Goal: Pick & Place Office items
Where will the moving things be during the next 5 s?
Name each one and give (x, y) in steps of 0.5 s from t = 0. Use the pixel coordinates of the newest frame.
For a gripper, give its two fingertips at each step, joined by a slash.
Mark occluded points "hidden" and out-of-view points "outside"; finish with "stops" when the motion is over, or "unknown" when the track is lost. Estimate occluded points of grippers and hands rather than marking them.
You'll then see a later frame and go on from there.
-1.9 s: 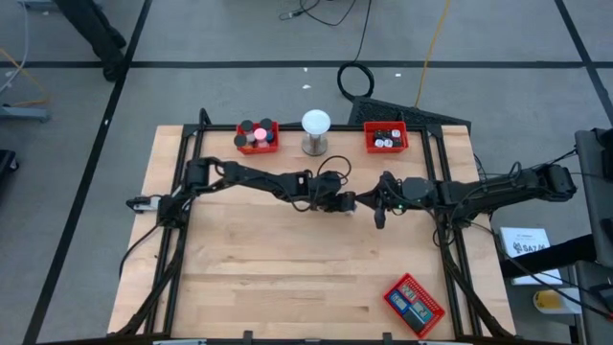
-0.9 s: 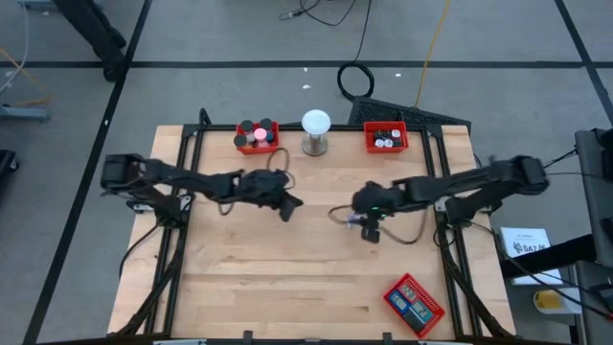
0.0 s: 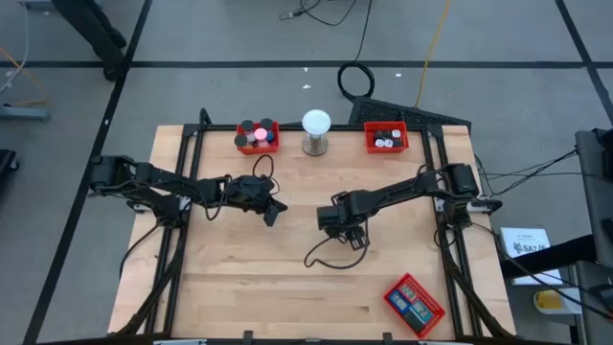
robot's left gripper: (287, 208)/(288, 209) (286, 209)/(286, 210) (286, 208)/(287, 209) (288, 207)/(289, 208) (288, 207)/(289, 208) (289, 208)/(289, 209) (288, 209)/(289, 210) (288, 203)/(288, 204) (289, 192)/(289, 193) stops
robot's right gripper: (351, 230)/(346, 219) (348, 224)/(346, 217) (342, 193)/(345, 188) (355, 189)/(360, 184) (353, 195)/(359, 188) (354, 199)/(364, 189) (352, 200)/(360, 193) (352, 178)/(358, 174) (368, 137)/(374, 136) stops

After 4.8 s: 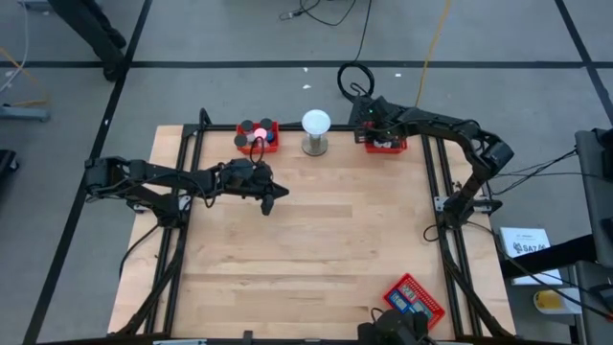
robot's left gripper: (289, 192)/(289, 193) (289, 191)/(289, 192) (284, 186)/(284, 187) (258, 180)/(258, 180) (249, 185)/(249, 185) (239, 182)/(239, 183) stops
robot's right gripper: (366, 138)/(373, 137) (365, 137)/(375, 137) (359, 137)/(361, 136) (362, 177)/(362, 177) (386, 183)/(386, 182) stops

